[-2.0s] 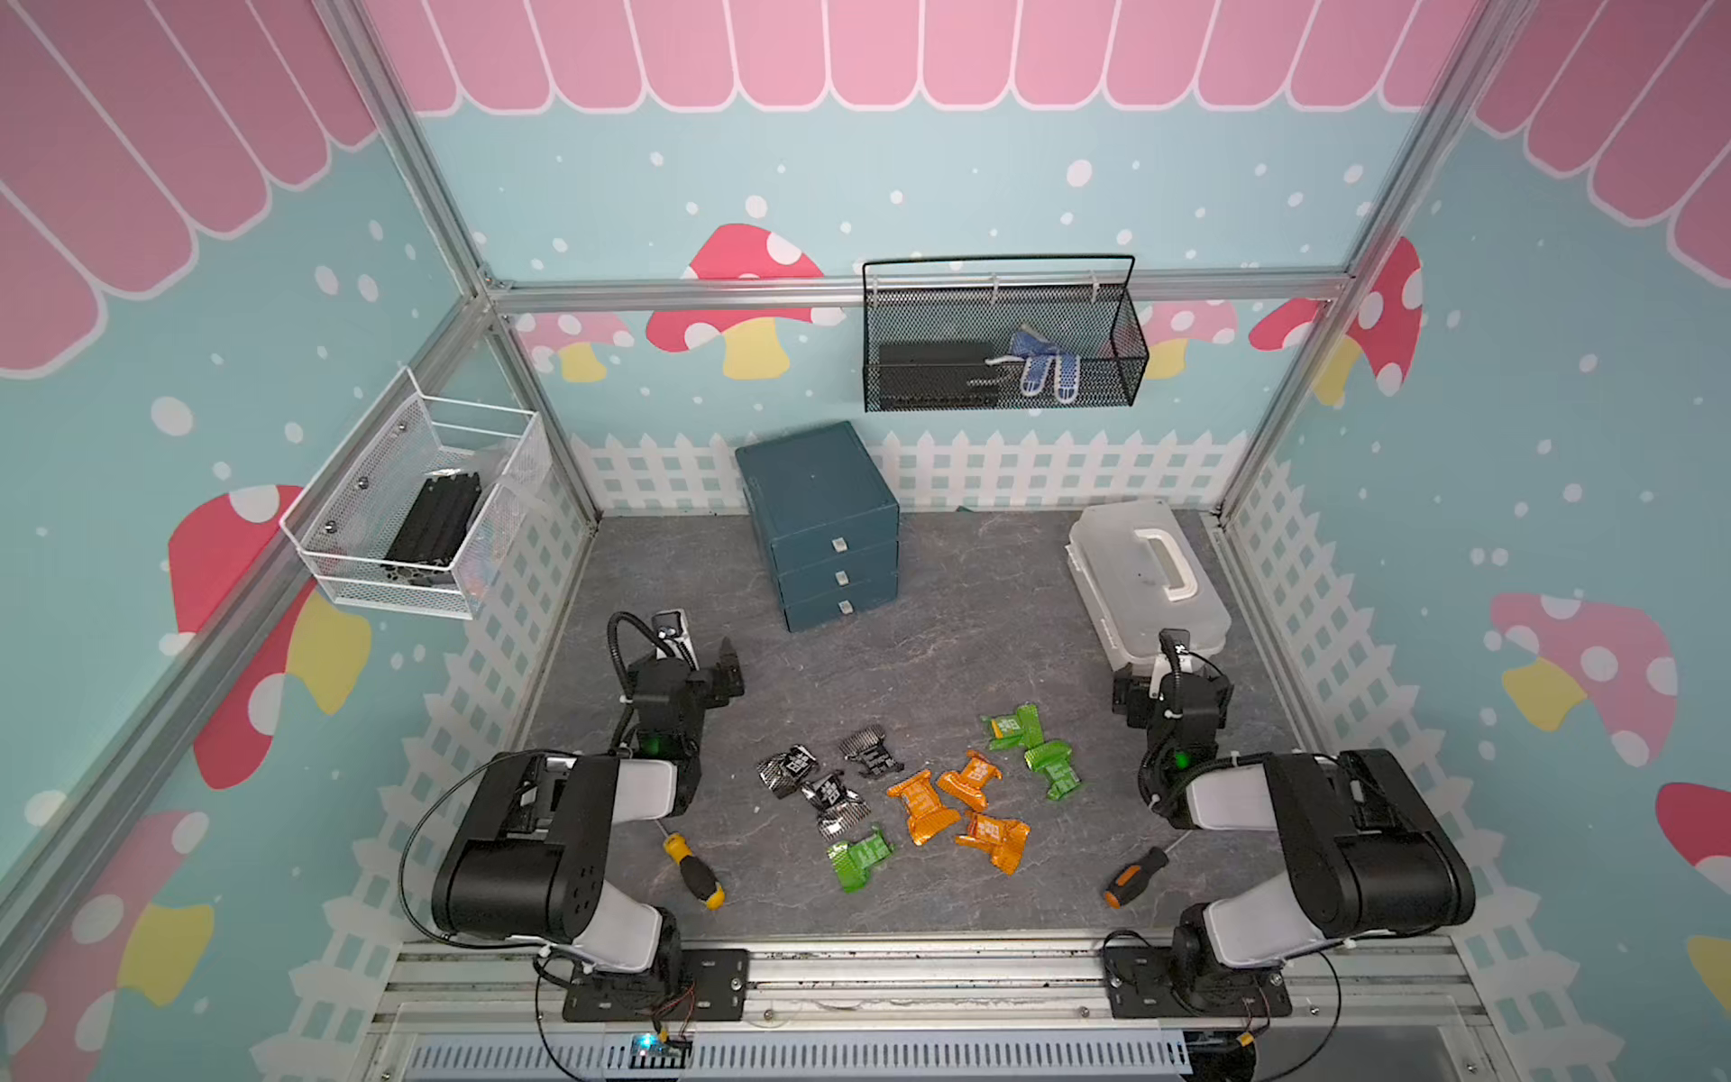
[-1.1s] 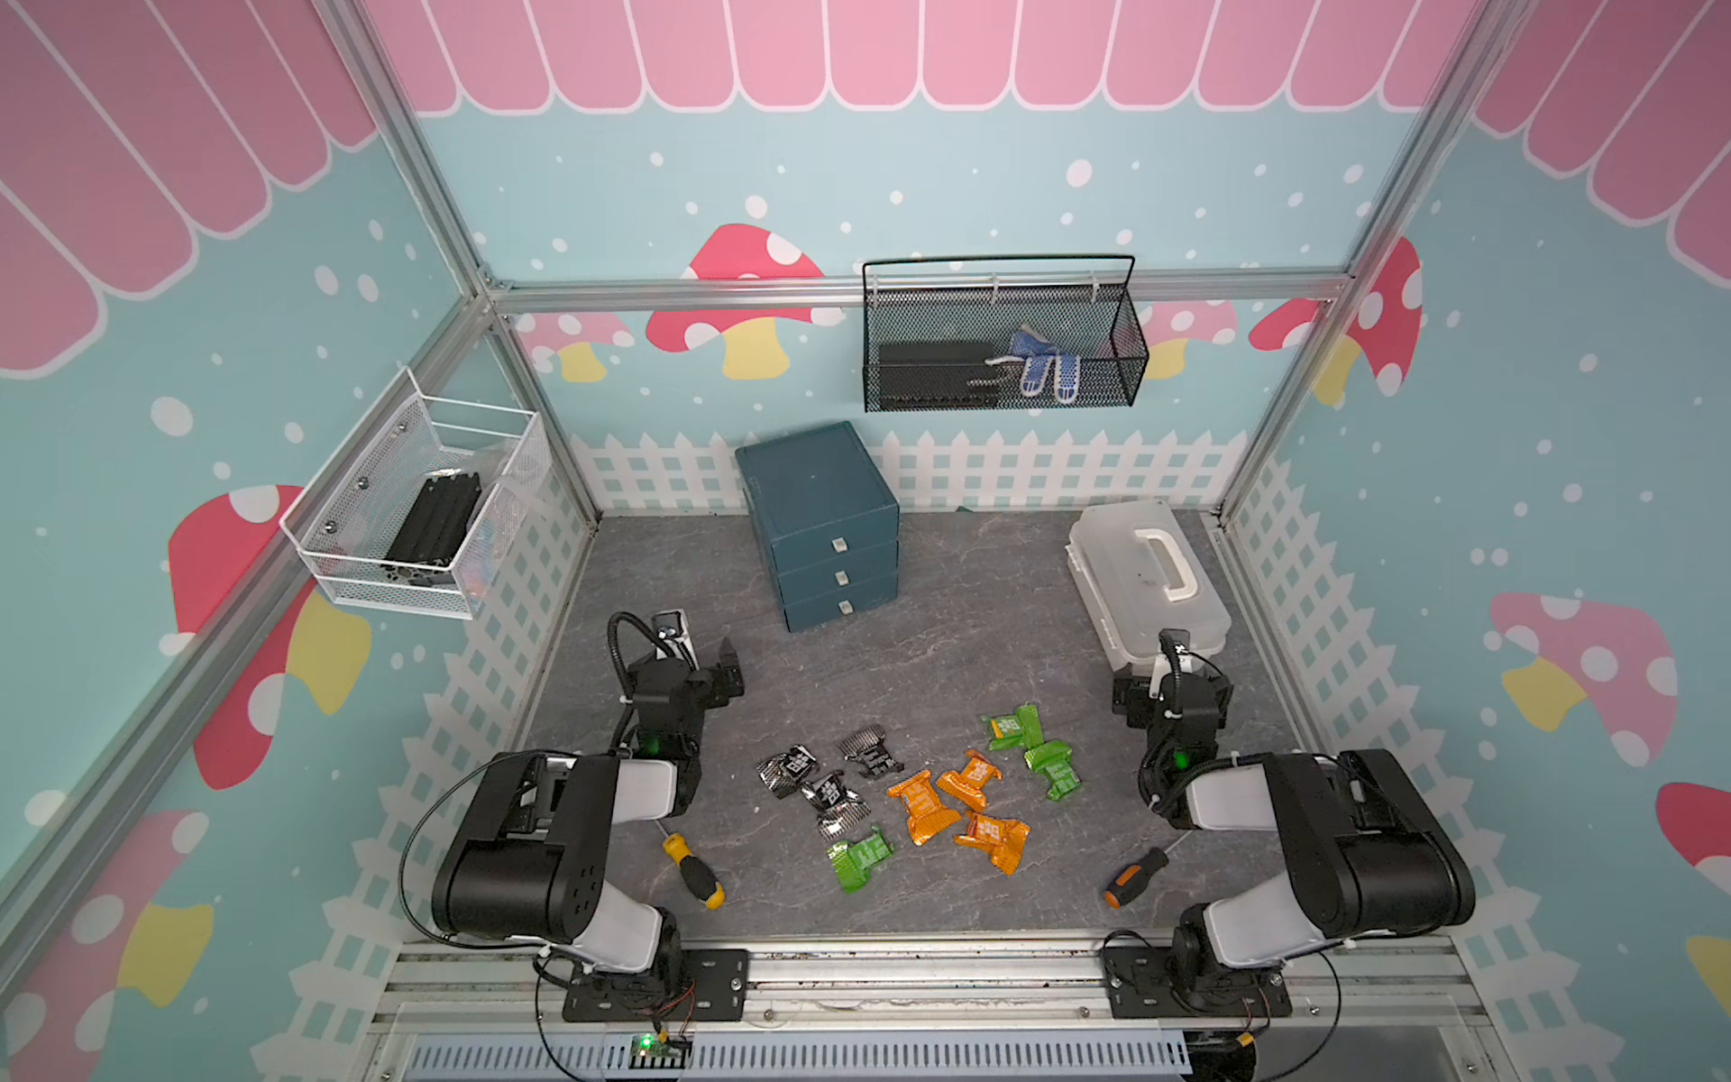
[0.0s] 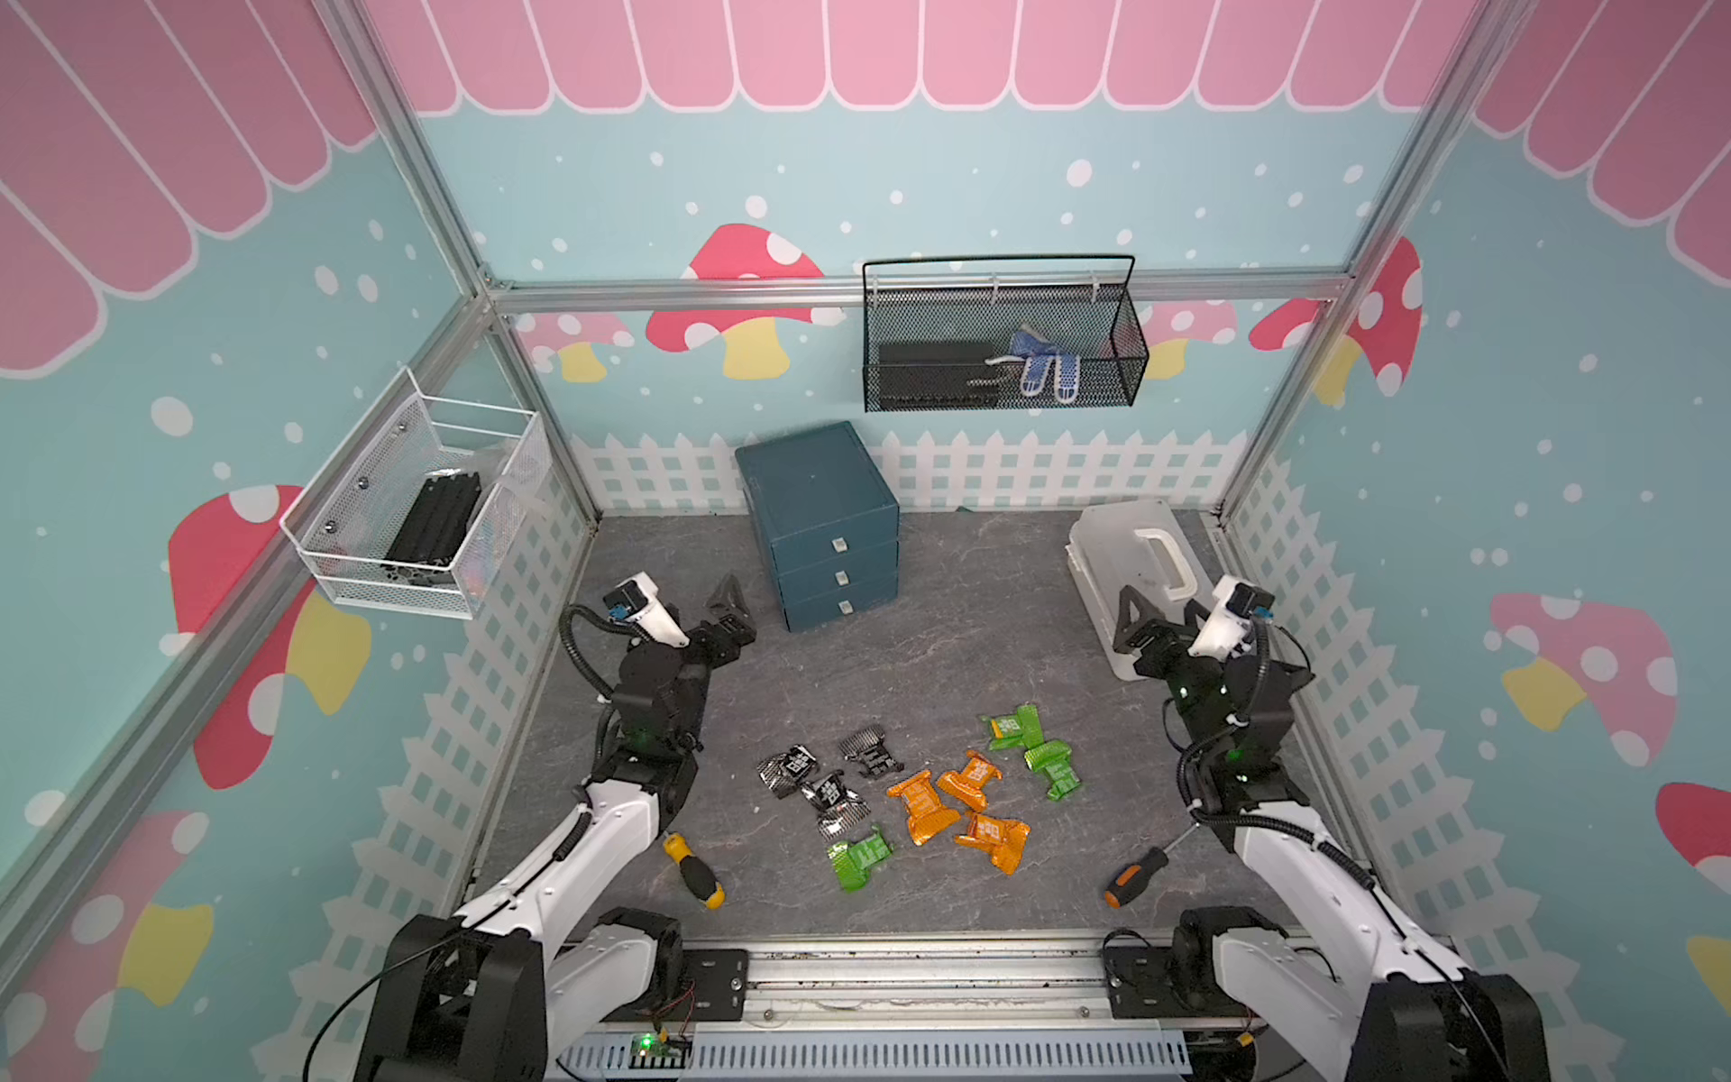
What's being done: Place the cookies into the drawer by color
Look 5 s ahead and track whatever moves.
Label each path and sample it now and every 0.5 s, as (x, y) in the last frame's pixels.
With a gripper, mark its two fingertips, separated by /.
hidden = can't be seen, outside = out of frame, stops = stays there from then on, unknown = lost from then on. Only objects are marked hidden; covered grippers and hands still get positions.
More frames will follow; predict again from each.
teal drawer cabinet: (819, 522) (819, 522) (819, 522) (823, 524) (851, 536) (878, 549) (888, 550) stops
left gripper: (706, 601)/(736, 579) (736, 514)/(755, 498) (768, 509)/(774, 487) (772, 512)/(777, 491) (798, 522)/(802, 499) (822, 532)/(825, 507) (832, 530)/(835, 506) (837, 517)/(839, 492) (841, 511)/(844, 487) (852, 506)/(849, 481) (833, 557)/(825, 530)
right gripper: (1125, 590)/(1152, 609) (979, 522)/(993, 544) (906, 503)/(909, 527) (893, 503)/(895, 527) (911, 523)/(914, 547) (940, 538)/(943, 563) (951, 531)/(954, 555) (948, 505)/(951, 530) (947, 498)/(949, 522) (939, 506)/(941, 530) (941, 511)/(944, 536)

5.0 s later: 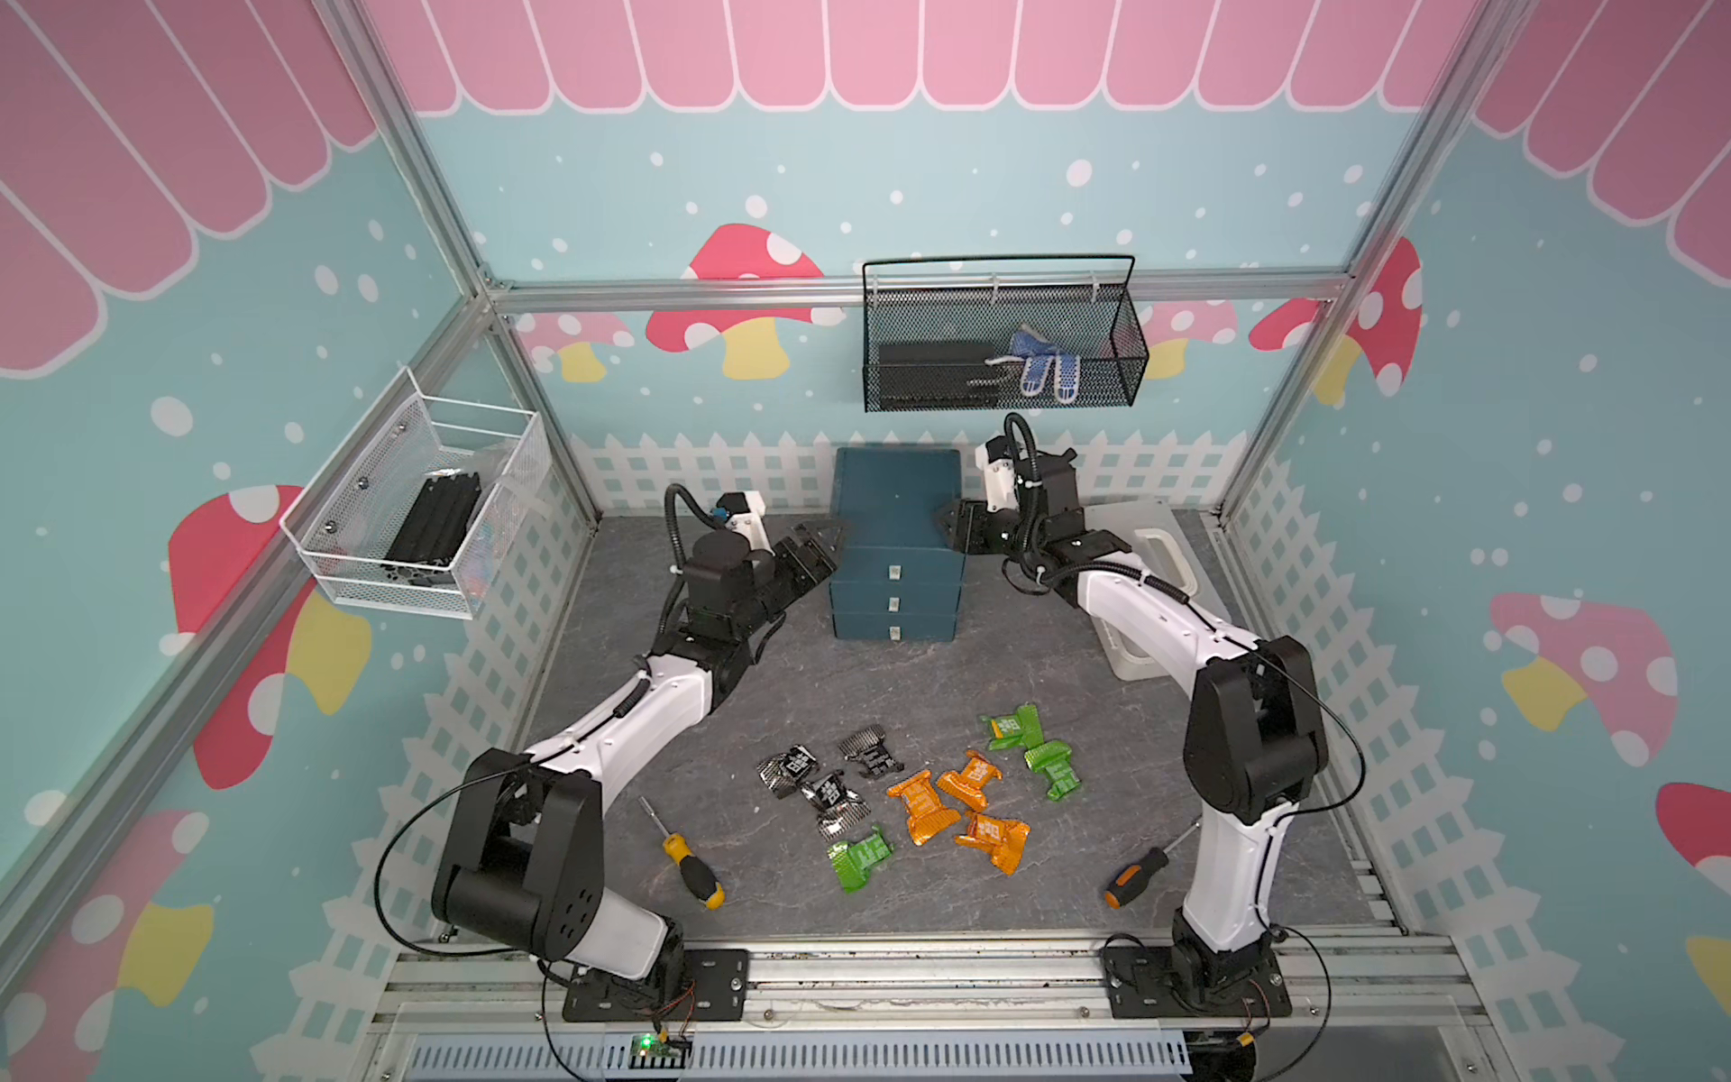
left gripper: (833, 557)/(825, 530) (896, 593)/(888, 573) (898, 584)/(893, 568) (895, 573)/(893, 560) (893, 622)/(887, 609) (893, 640)/(887, 630) (891, 650)/(885, 637) (876, 659)/(866, 631) (848, 665)/(843, 638) (819, 671)/(819, 644) (810, 711)/(810, 683)
right gripper: (941, 511)/(944, 536) (941, 511)/(944, 536) (941, 511)/(944, 536) (941, 506)/(944, 530) (936, 500)/(939, 525) (936, 500)/(939, 525) (936, 500)/(939, 524) (936, 498)/(939, 523) (939, 501)/(941, 525) (941, 503)/(944, 527) (923, 643)/(940, 673)

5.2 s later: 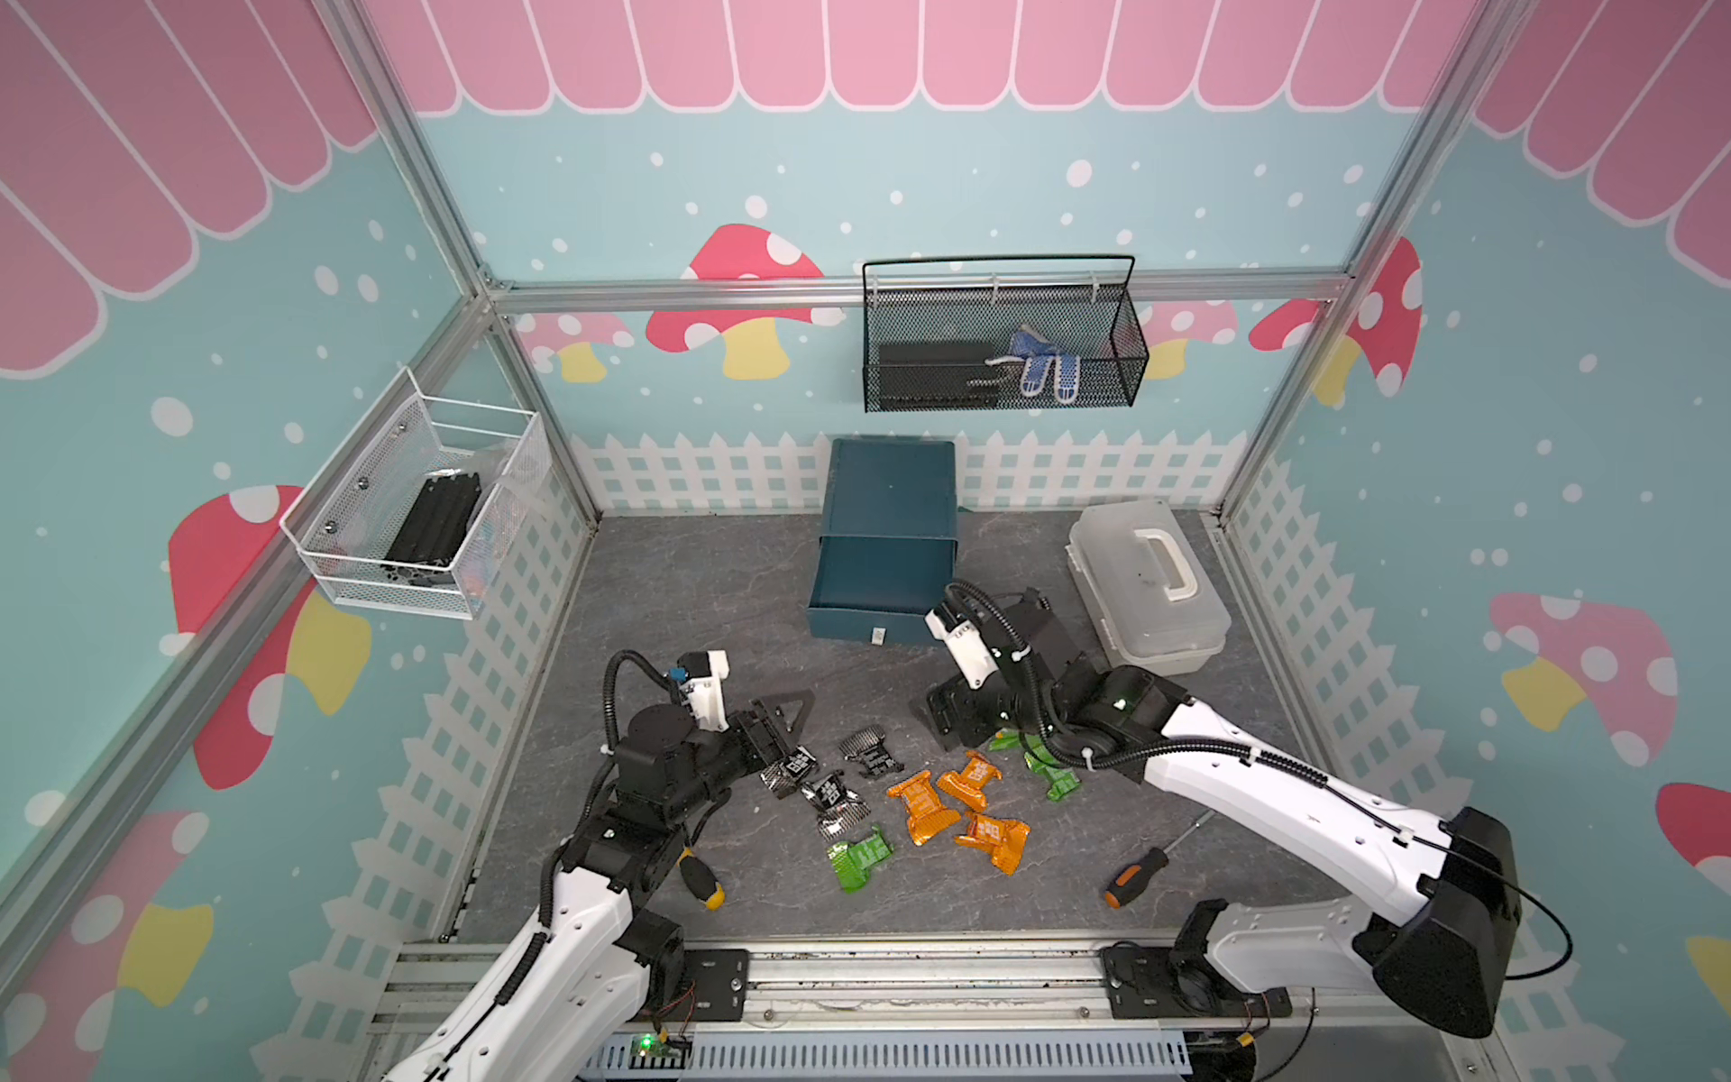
black cookie packet: (871, 752) (871, 752) (871, 752) (871, 752) hidden hidden (877, 718) (879, 641) (865, 585) stops
left gripper: (806, 730)/(806, 701) (814, 746)/(817, 718) (813, 749)/(816, 720) (811, 749)/(814, 720) (811, 749)/(814, 720) (811, 743)/(815, 714) (810, 712)/(814, 683) (804, 654)/(804, 626) (801, 613)/(799, 586) stops
right gripper: (914, 709)/(939, 741) (863, 744)/(889, 773) (851, 753)/(877, 777) (852, 759)/(871, 777) (855, 760)/(868, 772) (861, 750)/(873, 761) (872, 716)/(883, 727) (877, 642)/(887, 653) (861, 587)/(872, 598) stops

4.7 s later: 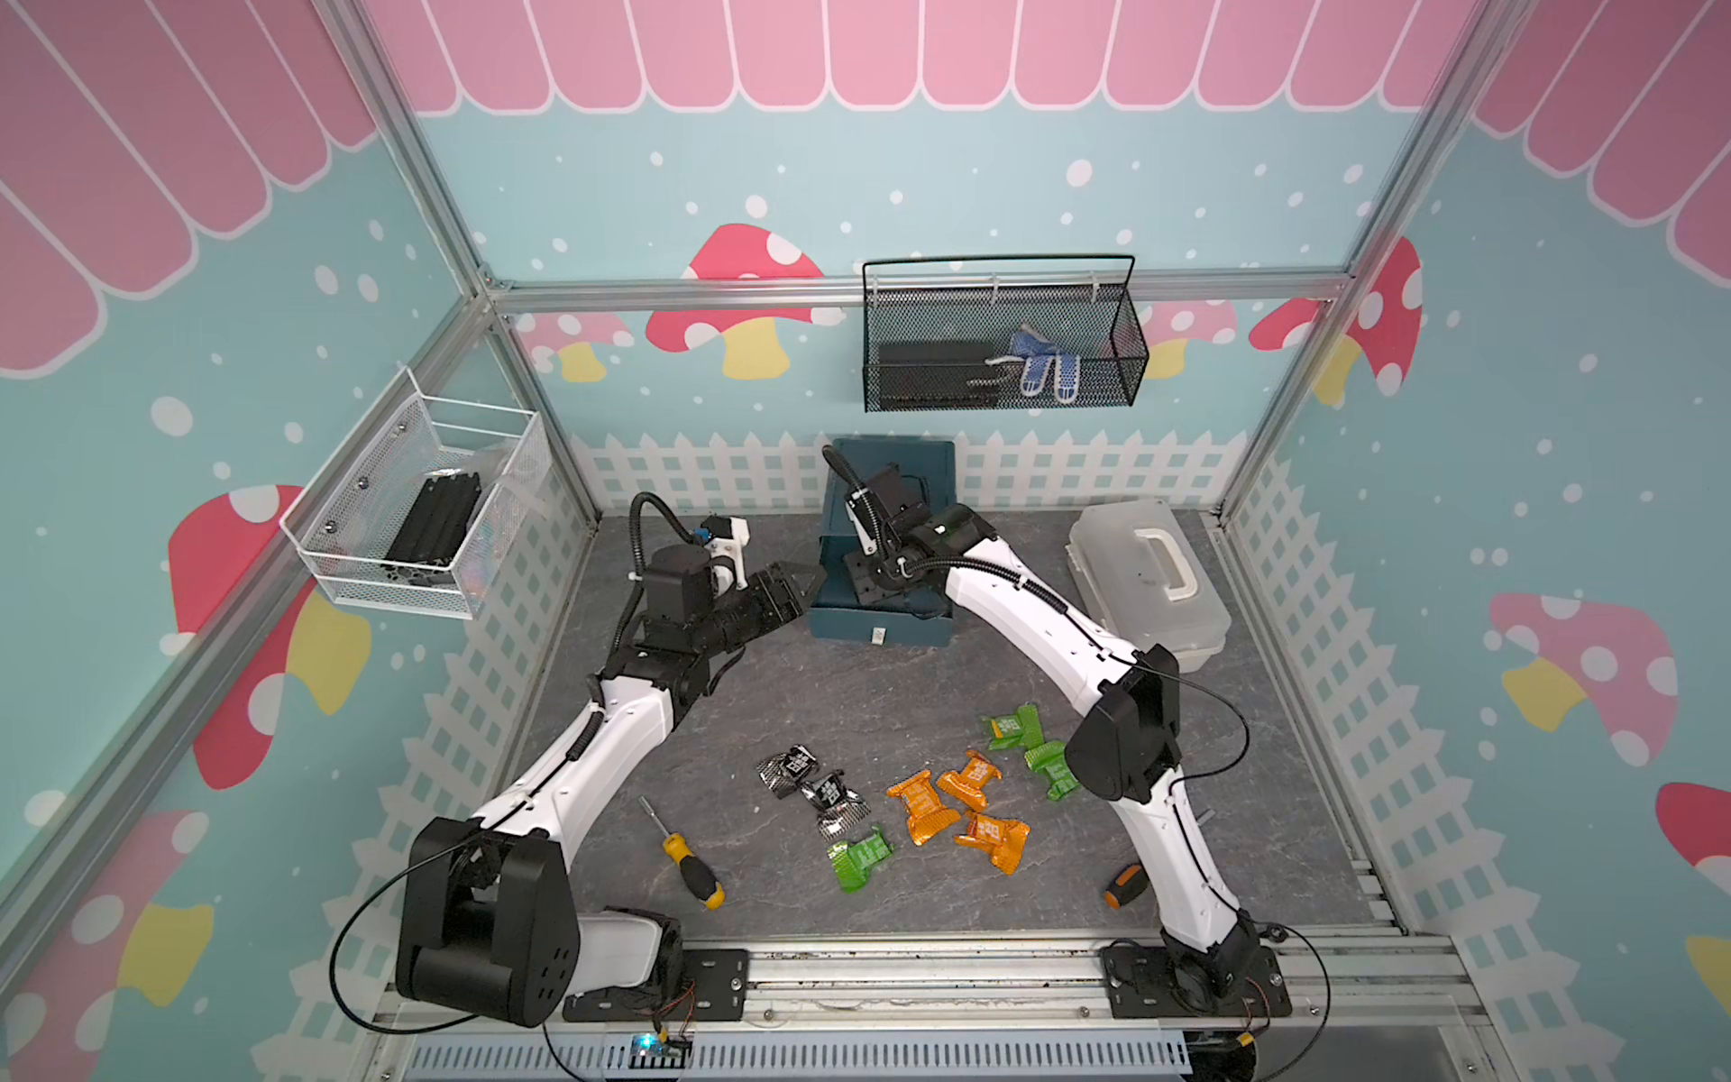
left gripper: (811, 595)/(811, 568) (796, 607)/(796, 580) (796, 667)/(792, 640) (797, 721)/(805, 695) (788, 761)/(812, 741) (778, 786)/(815, 770) (786, 789)/(819, 776) (793, 787)/(816, 776) (796, 784)/(814, 776) (797, 784)/(816, 776) (794, 769)/(813, 761)
right gripper: (857, 579)/(874, 592) (850, 575)/(870, 596) (855, 580)/(877, 607) (892, 628)/(914, 657) (912, 678)/(936, 709) (921, 711)/(947, 743) stops

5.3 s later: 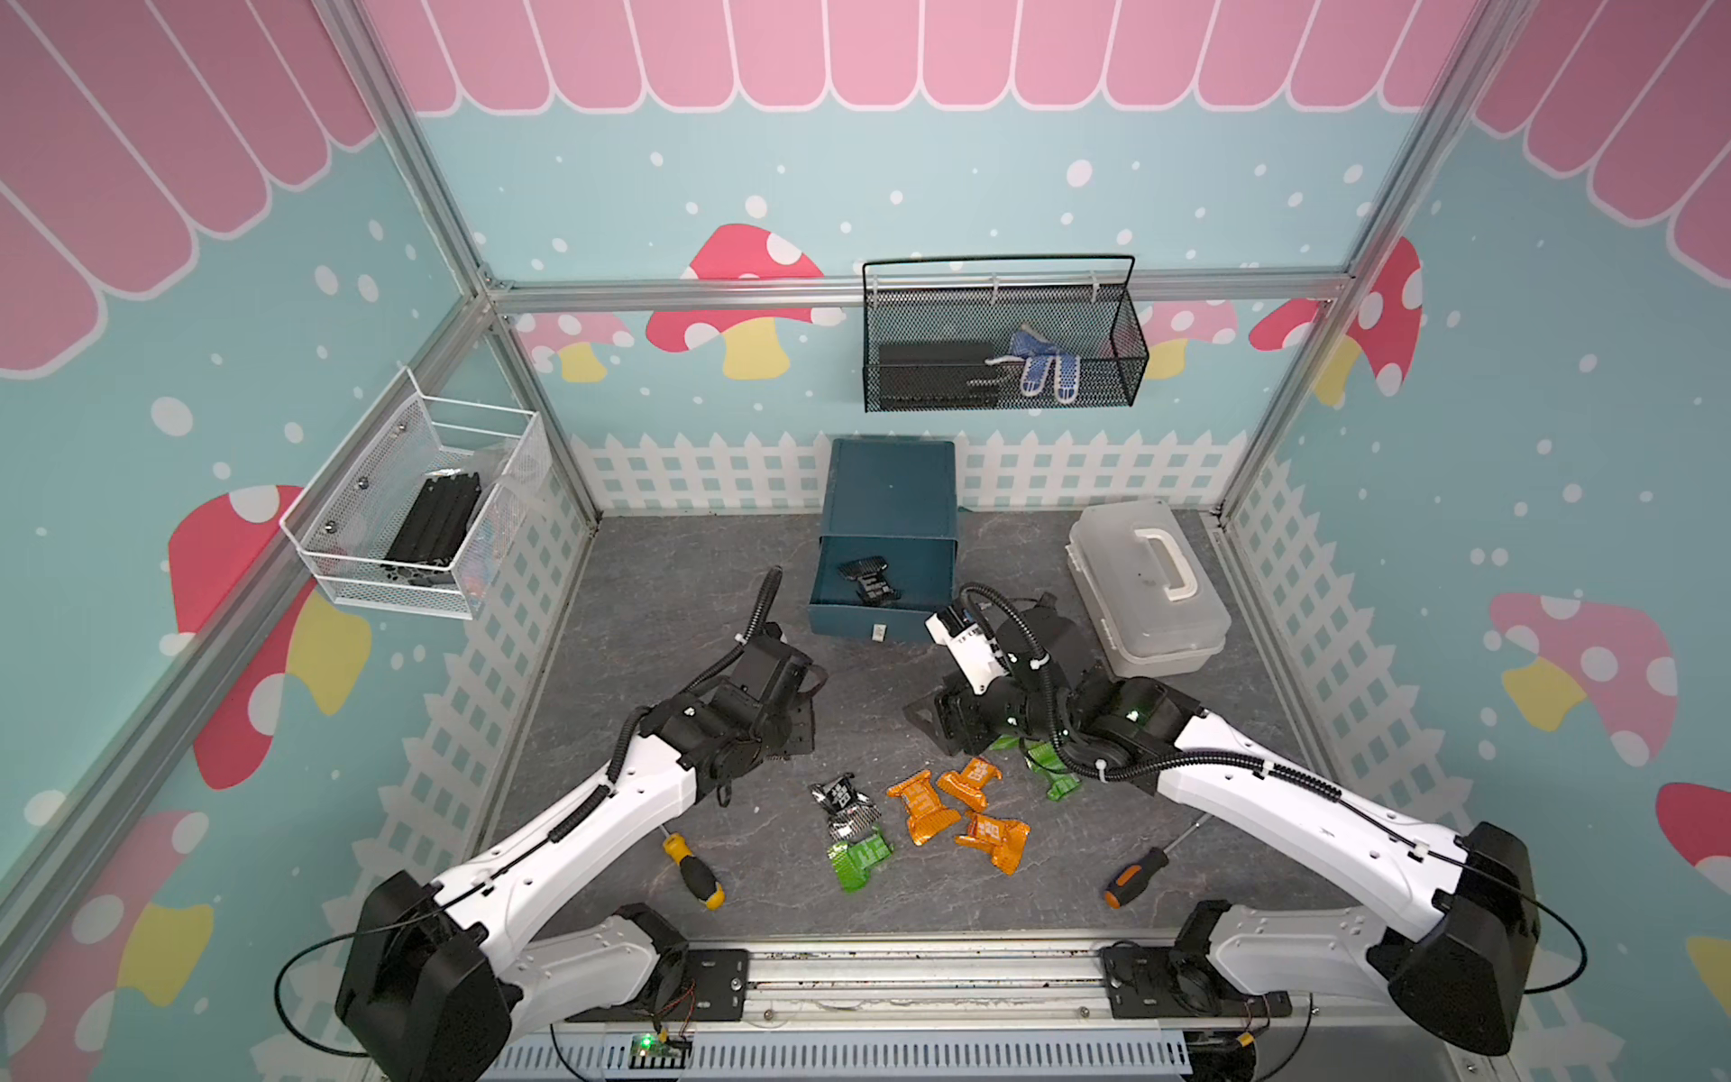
left gripper: (790, 752)/(809, 744) (809, 652)/(825, 644) (880, 588)/(896, 582) (905, 583)/(921, 578) (901, 589)/(920, 583) (889, 595)/(920, 590) (887, 591)/(922, 586) (880, 585)/(913, 576) (844, 627)/(865, 605) (811, 683)/(820, 652) (784, 721)/(787, 691)
right gripper: (920, 711)/(944, 744) (933, 649)/(955, 682) (946, 611)/(968, 643) (955, 613)/(975, 646) (960, 622)/(979, 655) (961, 622)/(980, 655) (963, 623)/(982, 655) (961, 631)/(980, 664) (937, 665)/(959, 697) (891, 717)/(917, 748) (833, 766)/(861, 794)

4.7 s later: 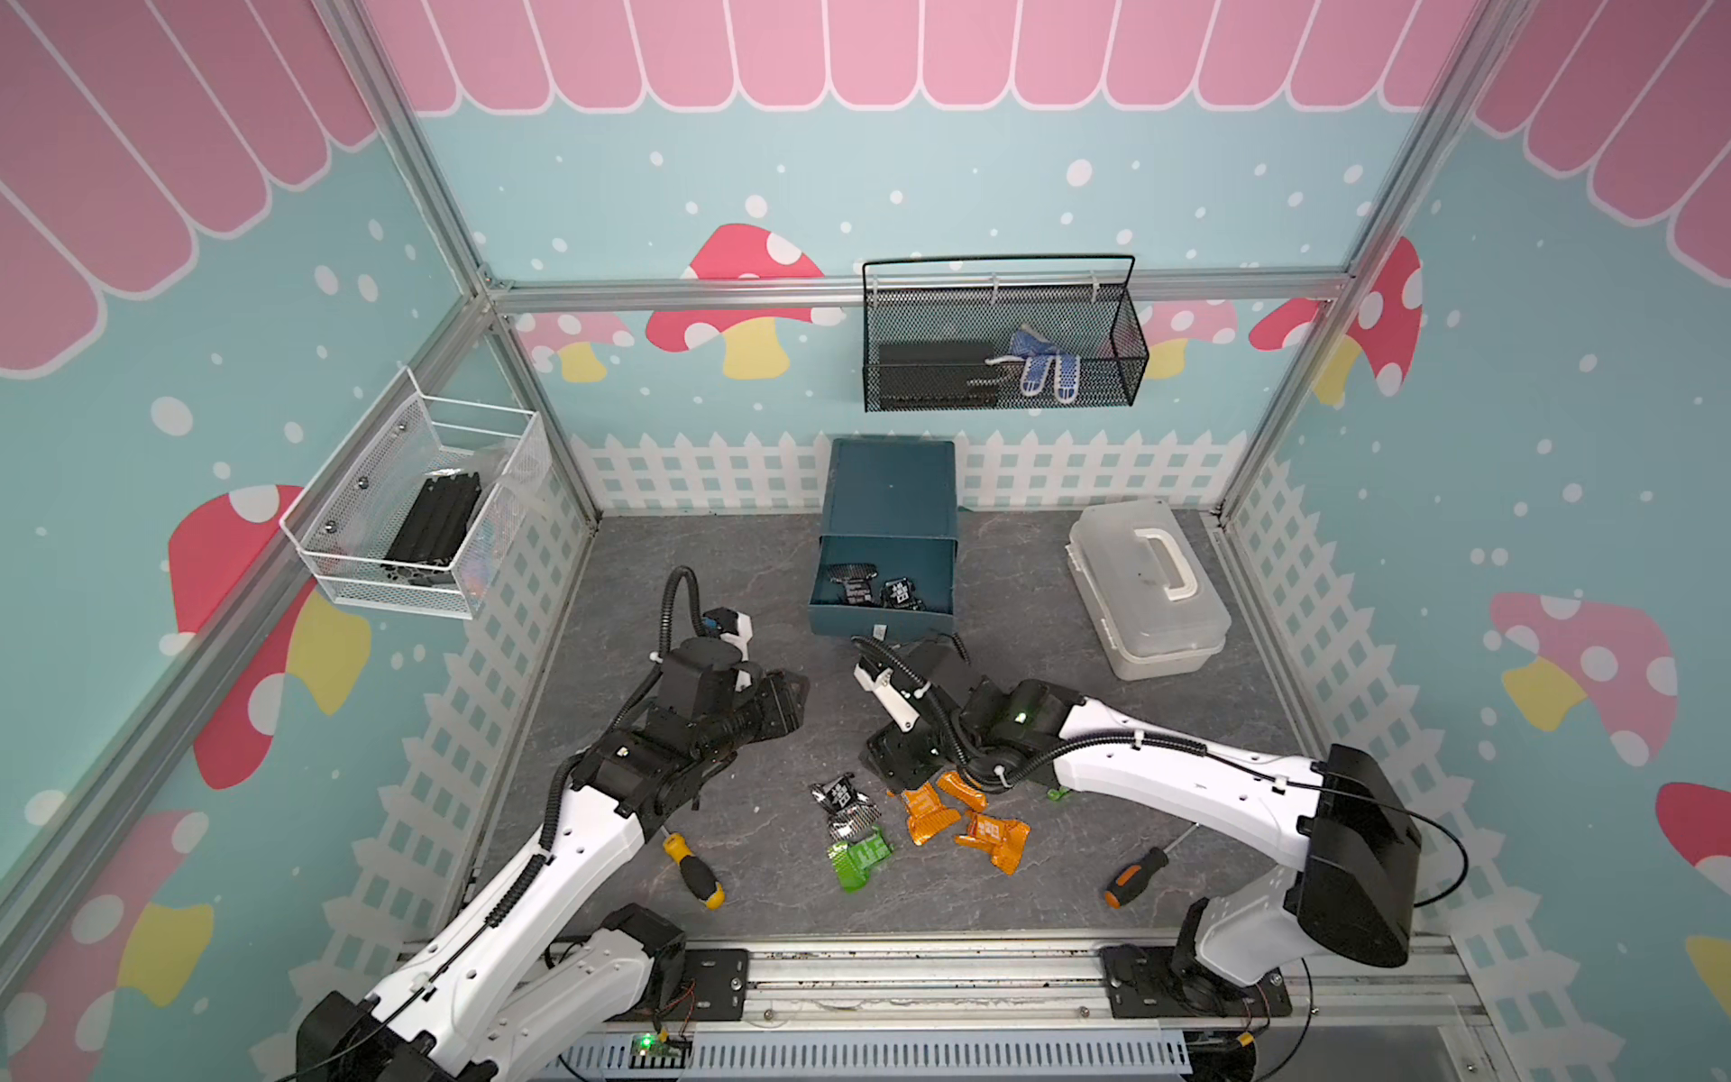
black cookie packet: (844, 806) (844, 806) (844, 806) (844, 806) (844, 806) (846, 795) (849, 777) (869, 690) (890, 605) (895, 582) (894, 582)
left gripper: (801, 714)/(803, 682) (774, 725)/(776, 698) (771, 722)/(774, 695) (771, 722)/(774, 695) (771, 722)/(774, 695) (769, 711)/(772, 683) (766, 693)/(769, 664) (778, 642)/(777, 612) (798, 591)/(794, 563) (823, 581)/(817, 554) (837, 581)/(832, 554)
right gripper: (860, 749)/(887, 779) (814, 776)/(844, 803) (814, 795)/(847, 820) (819, 801)/(847, 822) (828, 805)/(844, 818) (833, 793)/(847, 804) (838, 772)/(851, 783) (862, 685)/(875, 694) (883, 601)/(897, 607) (885, 581)/(904, 586) (879, 580)/(906, 589)

